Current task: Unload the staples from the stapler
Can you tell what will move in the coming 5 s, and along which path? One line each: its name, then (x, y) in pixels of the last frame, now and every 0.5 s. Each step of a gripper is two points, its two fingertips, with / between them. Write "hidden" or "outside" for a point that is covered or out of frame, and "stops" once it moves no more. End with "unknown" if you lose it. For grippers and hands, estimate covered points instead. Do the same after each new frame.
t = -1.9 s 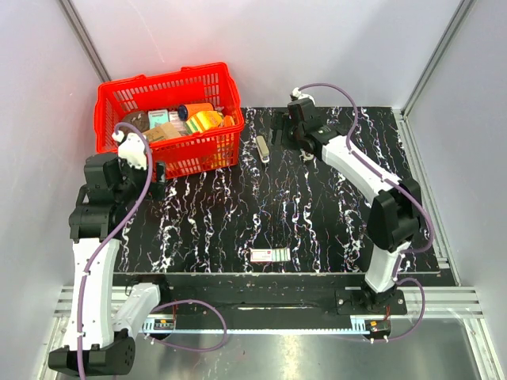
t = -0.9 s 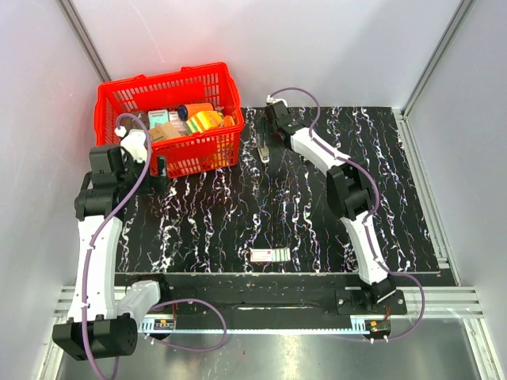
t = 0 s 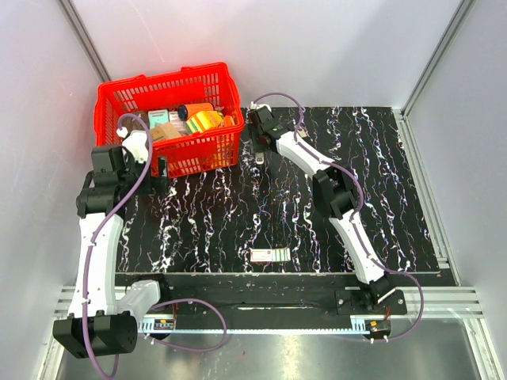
small beige and white stapler: (259, 150) (261, 152) (255, 197) (236, 199) (224, 200) (220, 199) (220, 201) (219, 206) (221, 216) (223, 219) (225, 223)
left gripper: (164, 191)/(154, 193) (163, 195)/(154, 196) (167, 204)/(156, 208) (183, 215)/(170, 223) (199, 220)/(185, 231) (209, 217)/(195, 232) (211, 212)/(196, 227) (208, 211)/(197, 221) (212, 208)/(206, 213) (212, 207)/(208, 212) (206, 211)/(204, 216)
right gripper: (254, 150)/(264, 150) (256, 152)/(265, 151) (253, 196)/(263, 195) (237, 196)/(245, 202) (228, 196)/(235, 205) (224, 196)/(232, 206) (223, 199)/(231, 208) (221, 208)/(231, 214) (221, 221)/(231, 224) (225, 223)/(236, 226) (229, 230)/(240, 232)

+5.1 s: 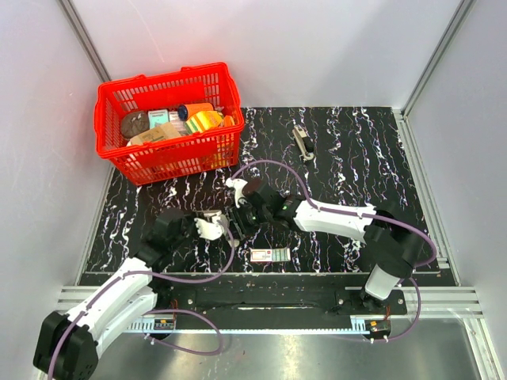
small beige and white stapler: (225, 224) (222, 219) (224, 217) (227, 214) (236, 227) (235, 230) (223, 219) (216, 213) (217, 214) (210, 209) (206, 216)
left gripper: (204, 212)/(202, 218) (198, 202)/(196, 211) (201, 199)/(198, 208) (206, 197)/(202, 207) (205, 201)/(202, 208) (211, 200)/(208, 207) (204, 207)/(198, 215) (190, 201)/(181, 211) (189, 201)/(181, 211) (188, 202)/(178, 212) (177, 202)/(166, 209)
right gripper: (231, 232)/(241, 234) (232, 233)/(242, 234) (234, 230)/(245, 231) (238, 227)/(248, 227) (244, 233)/(254, 233) (243, 234)/(253, 234) (232, 224)/(243, 226) (222, 217)/(233, 220) (221, 214)/(231, 219) (212, 208)/(222, 214) (205, 218)/(215, 218)

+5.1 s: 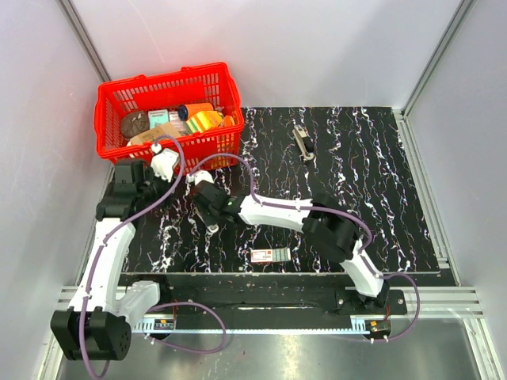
small beige and white stapler: (206, 218) (196, 219) stops
beige and black stapler: (303, 143) (303, 143) (303, 143) (303, 143) (303, 143) (299, 151) (287, 171) (276, 188) (270, 190) stops
left gripper: (173, 201)/(162, 207) (169, 202)/(158, 208) (177, 200)/(165, 207) (188, 199)/(177, 208) (195, 199)/(182, 210) (202, 197)/(189, 211) (220, 193)/(207, 215) (235, 192)/(228, 215) (254, 197)/(243, 223) (260, 193)/(251, 219) (260, 194)/(248, 215)
right gripper: (203, 222)/(214, 220) (191, 224)/(203, 220) (232, 178)/(245, 179) (294, 133)/(309, 136) (296, 146)/(311, 146) (295, 155)/(305, 155) (283, 177)/(293, 177) (275, 196)/(283, 200) (269, 197)/(275, 205) (267, 198)/(274, 207) (270, 201)/(277, 210)

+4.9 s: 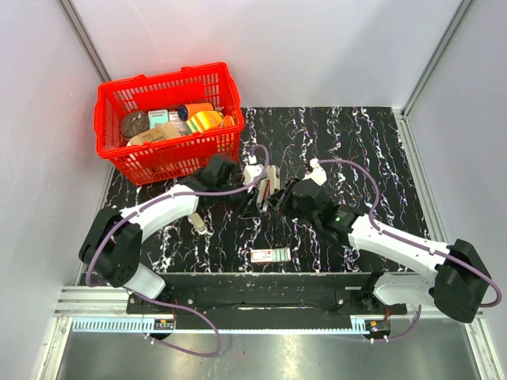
beige and black stapler: (269, 188) (272, 188) (277, 193) (279, 201) (281, 200) (287, 180) (288, 151) (294, 155) (295, 151) (289, 169) (286, 187)
left gripper: (260, 194)/(247, 217) (263, 193)/(255, 205) (268, 189)/(264, 196) (267, 184)/(265, 192) (266, 183)/(263, 191) (276, 174)/(274, 182) (271, 182)/(263, 192) (243, 187)/(230, 198) (204, 184)/(191, 194) (194, 189)/(180, 200) (191, 195)/(178, 205)
right gripper: (270, 199)/(276, 209) (273, 212)/(281, 219) (279, 221)/(288, 228) (286, 227)/(295, 234) (290, 225)/(299, 234) (288, 209)/(297, 216) (288, 177)/(298, 182) (294, 155)/(301, 160) (290, 155)/(300, 155) (285, 176)/(295, 175) (282, 196)/(293, 195)

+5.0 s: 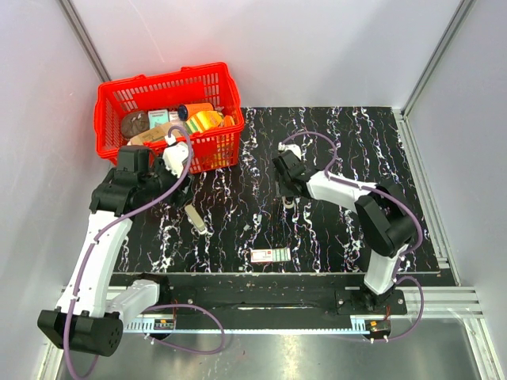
right gripper: (282, 197)/(293, 196) (280, 197)/(293, 199) (277, 235)/(285, 229) (273, 266)/(278, 253) (270, 267)/(273, 251) (268, 265)/(271, 249) (267, 260)/(272, 245) (272, 259)/(277, 244) (278, 260)/(282, 245) (270, 244)/(276, 233) (253, 218)/(266, 216)

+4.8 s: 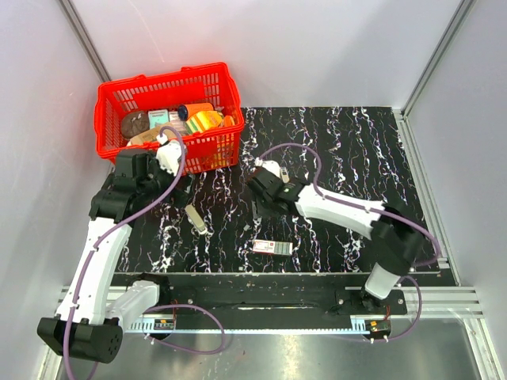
right gripper: (256, 217)/(267, 215) (249, 220)/(264, 218) (250, 220)/(263, 218) (251, 220)/(263, 218) (256, 220)/(261, 219) (270, 223)/(275, 222) (277, 247)/(282, 246) (281, 252)/(286, 251) stops

